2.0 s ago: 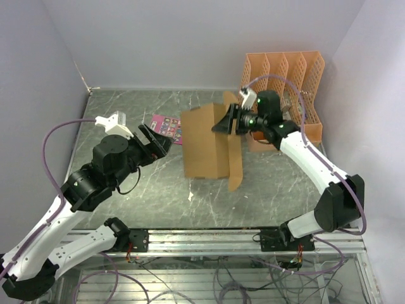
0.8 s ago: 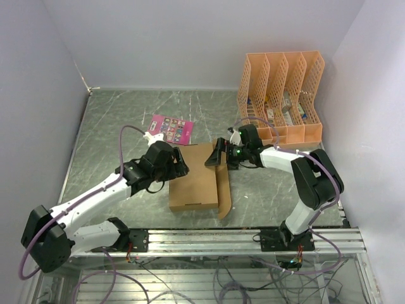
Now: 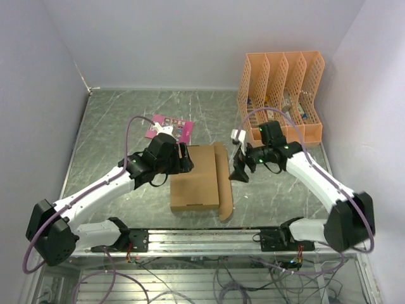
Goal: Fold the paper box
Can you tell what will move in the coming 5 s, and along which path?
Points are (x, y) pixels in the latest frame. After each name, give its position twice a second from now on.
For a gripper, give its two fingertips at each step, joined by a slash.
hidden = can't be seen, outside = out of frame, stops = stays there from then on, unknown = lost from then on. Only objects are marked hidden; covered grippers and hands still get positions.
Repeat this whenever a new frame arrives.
brown cardboard box: (199, 179) (200, 177) (202, 174) (206, 170) (206, 170) (206, 170) (206, 170) (207, 170) (207, 170) (208, 172) (208, 159)
robot's left gripper: (178, 166)/(193, 165) (162, 174)/(181, 170) (183, 157)/(198, 155) (175, 134)/(192, 132) (158, 164)/(173, 162) (160, 162)/(175, 160) (160, 166)/(175, 164) (165, 168)/(180, 166) (165, 169)/(180, 168) (167, 171)/(181, 169) (163, 168)/(179, 167)
robot's right gripper: (229, 178)/(233, 160) (222, 201)/(221, 200) (217, 193)/(217, 192) (226, 186)/(224, 177) (236, 197)/(230, 180) (220, 224)/(213, 210) (214, 218)/(213, 212) (212, 216)/(211, 212) (208, 210)/(208, 209) (211, 212)/(211, 211) (204, 198)/(204, 197)

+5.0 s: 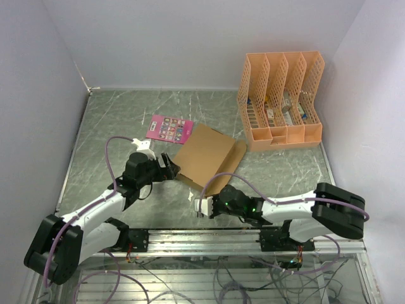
robot's left gripper: (163, 168)/(178, 167) (166, 156)/(182, 155) (175, 154)/(188, 155) (172, 155)/(185, 155) (164, 154)/(177, 150) (165, 155)/(175, 151) (166, 155)/(176, 152) (172, 156)/(179, 153) (174, 157)/(181, 155) (164, 155)/(175, 152) (163, 158)/(164, 157)
robot's right gripper: (204, 198)/(204, 197) (205, 192)/(205, 191) (208, 192)/(208, 191) (209, 188)/(210, 187) (210, 185)/(211, 184) (210, 186)/(210, 185) (209, 185)/(210, 184) (208, 185)/(209, 184) (206, 185)/(207, 185) (205, 191)/(210, 185) (224, 151)/(225, 150)

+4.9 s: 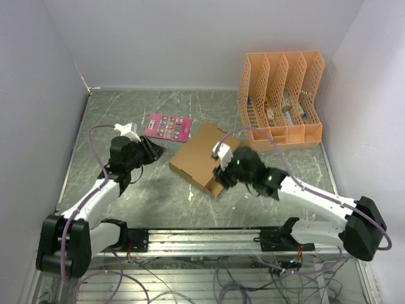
brown cardboard box: (209, 159) (209, 159) (207, 160) (204, 165) (202, 170) (201, 173) stops
robot's left gripper: (160, 151)/(165, 149) (173, 176)/(173, 176) (173, 172)/(174, 172) (163, 155)/(165, 154) (176, 147)/(178, 146) (163, 132)/(172, 130) (152, 176)/(164, 169) (163, 191)/(174, 179) (167, 189)/(177, 176) (167, 188)/(177, 175) (167, 182)/(178, 170)
robot's right gripper: (215, 178)/(221, 170) (234, 131)/(234, 131) (235, 139)/(235, 138) (234, 162)/(235, 161) (231, 182)/(232, 181) (235, 168)/(243, 154) (224, 150)/(233, 143) (224, 158)/(232, 153) (224, 161)/(231, 157) (224, 165)/(231, 161) (226, 173)/(232, 169)

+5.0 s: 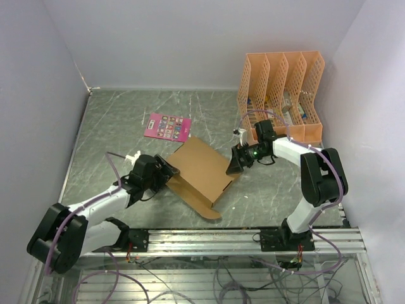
brown cardboard box: (202, 175) (205, 173) (205, 172) (205, 172) (205, 172) (205, 172) (206, 171) stops
robot's left gripper: (167, 182)/(178, 170) (169, 174)/(181, 164) (170, 171)/(182, 162) (171, 171)/(183, 162) (171, 171)/(182, 162) (170, 172)/(181, 163) (170, 171)/(181, 163) (172, 171)/(183, 163) (173, 170)/(183, 162) stops
robot's right gripper: (226, 172)/(232, 168) (229, 177)/(235, 171) (236, 171)/(233, 148) (228, 227)/(209, 212) (213, 231)/(207, 219) (205, 223)/(203, 216) (205, 216)/(204, 210) (198, 215)/(197, 212) (201, 216)/(197, 210) (197, 212)/(196, 211) (196, 211)/(196, 210)

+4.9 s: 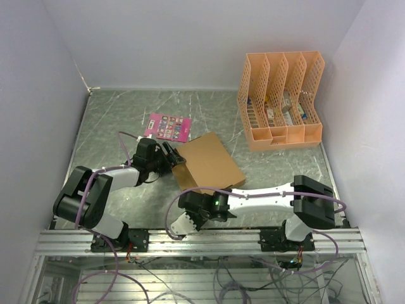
robot's right gripper: (196, 211)/(195, 210) (196, 211)/(195, 210) (196, 209)/(195, 209) (196, 208)/(195, 208) (199, 207)/(198, 207) (201, 206)/(200, 206) (203, 205)/(202, 205) (206, 206)/(206, 205) stops

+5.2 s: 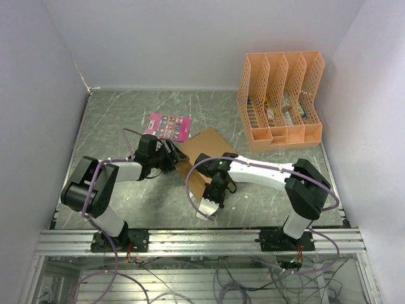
robot's right gripper: (209, 206)/(208, 205) (208, 206)/(207, 206) (209, 205)/(208, 205) (209, 205)/(208, 204) (212, 203)/(211, 203) (214, 200)/(214, 200) (217, 199)/(215, 198) (222, 200)/(209, 193) (233, 178)/(227, 160) (229, 155)/(237, 146) (228, 151)/(238, 146)

